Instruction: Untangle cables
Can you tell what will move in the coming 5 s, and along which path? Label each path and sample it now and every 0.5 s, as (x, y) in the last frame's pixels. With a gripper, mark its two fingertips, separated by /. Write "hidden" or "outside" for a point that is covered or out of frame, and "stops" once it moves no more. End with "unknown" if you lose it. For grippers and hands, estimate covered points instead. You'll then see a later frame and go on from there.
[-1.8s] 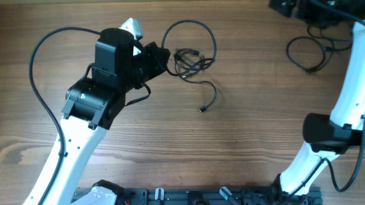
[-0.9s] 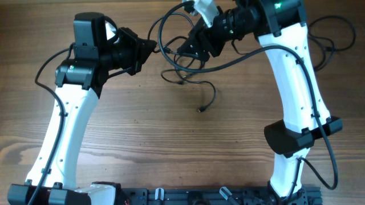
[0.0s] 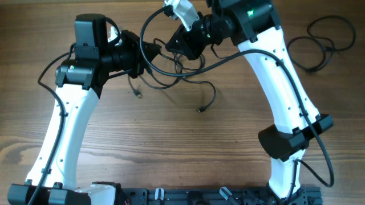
long black cable: (162, 68) (163, 70) (242, 31) (300, 62) (346, 89) (348, 99) stops
thin black coiled cable: (196, 76) (196, 76) (201, 70) (202, 72) (202, 73) (202, 73) (202, 73) (202, 73) (202, 73) (202, 73) (281, 61)
robot's left gripper: (160, 49)/(160, 47) (159, 49)/(160, 47) (134, 61)/(139, 44) (130, 62)/(137, 45) (130, 65)/(138, 45) (126, 66)/(143, 49) (102, 71)/(120, 50) stops
robot's right gripper: (167, 48)/(168, 47) (168, 64)/(173, 58) (263, 0)/(263, 0) outside (362, 42)/outside (249, 30)/(272, 34) (185, 50)/(206, 52) (182, 54)/(201, 57) (181, 57)/(194, 59) (187, 59)/(188, 59) (235, 14)/(236, 14)

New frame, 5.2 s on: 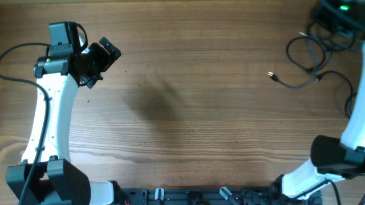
thin black coiled cable: (315, 56) (352, 87) (348, 71) stops
robot's left gripper: (101, 73)/(120, 52) (101, 73)/(120, 52) (101, 73)/(120, 52) (101, 73)/(120, 52) (101, 73)/(120, 52) (101, 73)/(119, 52) (101, 73)/(119, 52) (101, 73)/(119, 52) (101, 73)/(119, 52) (97, 57)/(123, 44) (106, 98)/(135, 101)
robot's right gripper: (317, 13)/(318, 13) outside outside (303, 13)/(335, 19) (263, 60)/(294, 67) (267, 82)/(305, 72) (258, 106)/(294, 95) (250, 112)/(281, 101) stops

